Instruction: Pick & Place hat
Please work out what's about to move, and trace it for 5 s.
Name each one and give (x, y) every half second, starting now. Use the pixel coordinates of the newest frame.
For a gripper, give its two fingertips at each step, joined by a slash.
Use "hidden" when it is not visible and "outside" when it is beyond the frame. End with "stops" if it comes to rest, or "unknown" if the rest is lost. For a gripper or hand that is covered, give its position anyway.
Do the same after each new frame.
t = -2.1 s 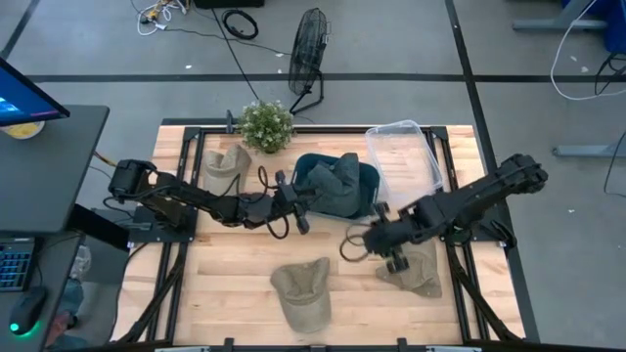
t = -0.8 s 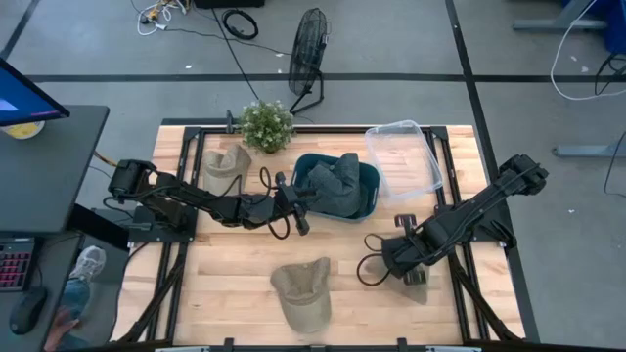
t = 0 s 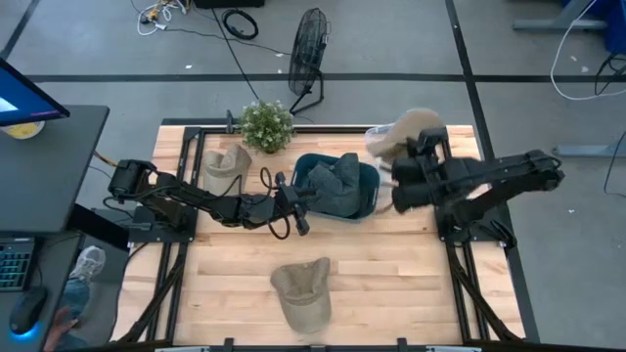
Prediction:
khaki baseball cap: (407, 137) (412, 136) (410, 141) (409, 146) (417, 148) (411, 162) (406, 166) stops
robot's left gripper: (317, 189)/(320, 196) (317, 189)/(320, 196) (316, 186)/(320, 193) (316, 185)/(320, 192) (316, 185)/(320, 192) (316, 185)/(320, 192) (316, 185)/(320, 192) (317, 192)/(320, 199) (310, 247)/(309, 255) (306, 257)/(305, 265) (307, 254)/(306, 262)
robot's right gripper: (408, 139)/(408, 139) (399, 149)/(399, 149) (400, 153)/(399, 152) (402, 147)/(402, 147) (410, 151)/(410, 151) (402, 176)/(402, 176) (397, 171)/(395, 164) (375, 190)/(376, 181) (349, 244)/(346, 230) (325, 289)/(317, 274) (313, 300)/(306, 286)

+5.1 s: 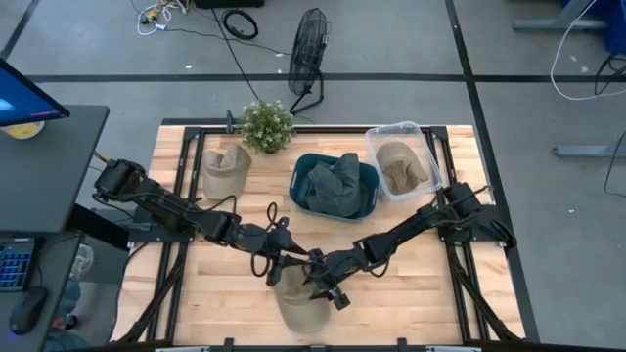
khaki baseball cap: (302, 294) (311, 287) (358, 224) (400, 169) (407, 161) (403, 162) stops
robot's left gripper: (307, 254)/(307, 262) (307, 254)/(306, 262) (307, 254)/(306, 262) (307, 254)/(306, 262) (310, 243)/(309, 251) (310, 241)/(310, 249) (310, 240)/(310, 248) (309, 234)/(309, 242) (273, 209)/(276, 216) (235, 168)/(242, 172) (233, 162)/(240, 164)
robot's right gripper: (311, 299)/(304, 285) (320, 289)/(319, 287) (364, 236)/(364, 236) (406, 179)/(406, 179) (417, 167)/(417, 167) (407, 176)/(407, 176) (402, 181)/(401, 179) (407, 177)/(405, 168) (378, 185)/(378, 173) (345, 201)/(345, 188) (337, 212)/(337, 200)

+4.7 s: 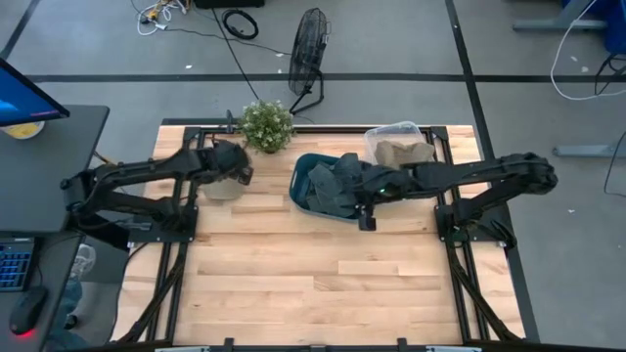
khaki baseball cap: (226, 172) (235, 186) (245, 199) (254, 213) (264, 253) (268, 270) (271, 278) (273, 278) (274, 278) (278, 279) (284, 280)
robot's left gripper: (229, 162)/(236, 165) (229, 165)/(235, 167) (238, 177)/(238, 177) (257, 206)/(257, 206) (264, 251)/(264, 251) (264, 268)/(264, 268) (267, 278)/(267, 278) (270, 276)/(270, 276) (271, 275)/(271, 275) (278, 267)/(277, 269) (284, 254)/(280, 264)
robot's right gripper: (341, 207)/(340, 194) (337, 212)/(336, 200) (337, 212)/(336, 200) (335, 213)/(334, 201) (308, 234)/(305, 221) (291, 255)/(286, 242) (291, 258)/(287, 242) (288, 267)/(285, 251) (287, 264)/(285, 259) (289, 262)/(288, 262) (292, 260)/(292, 260)

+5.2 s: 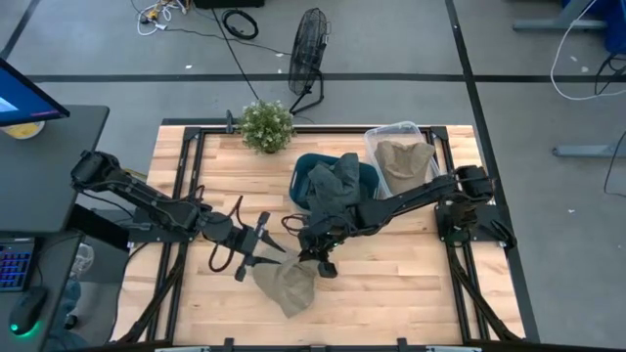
khaki baseball cap: (287, 281) (328, 214) (389, 166) (404, 161) (403, 165) stops
robot's left gripper: (285, 253)/(281, 264) (289, 242)/(286, 252) (289, 242)/(286, 252) (289, 242)/(286, 252) (289, 242)/(286, 252) (289, 242)/(286, 252) (289, 240)/(287, 250) (257, 196)/(259, 206) (243, 177)/(246, 185) (235, 172)/(238, 180) (228, 171)/(231, 179)
robot's right gripper: (298, 261)/(298, 261) (341, 214)/(341, 214) (412, 153)/(412, 153) (415, 153)/(415, 153) (411, 162)/(411, 162) (407, 163)/(410, 158) (407, 154)/(415, 143) (395, 165)/(399, 155) (390, 180)/(393, 171) (400, 182)/(403, 174) (401, 187)/(404, 179)

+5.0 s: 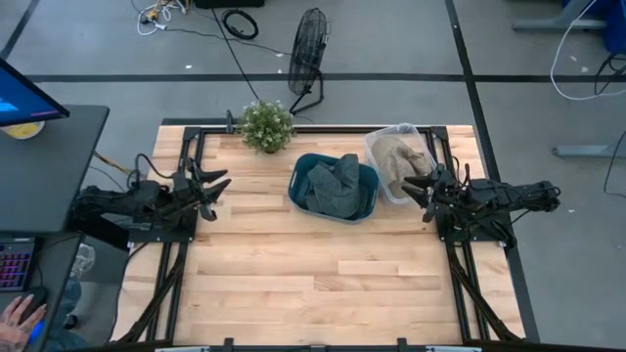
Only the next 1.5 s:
robot's left gripper: (228, 171)/(231, 179) (235, 182)/(237, 190) (240, 187)/(242, 195) (243, 191)/(244, 199)
robot's right gripper: (401, 187)/(404, 179) (393, 196)/(395, 187) (393, 197)/(394, 189) (392, 201)/(393, 192)

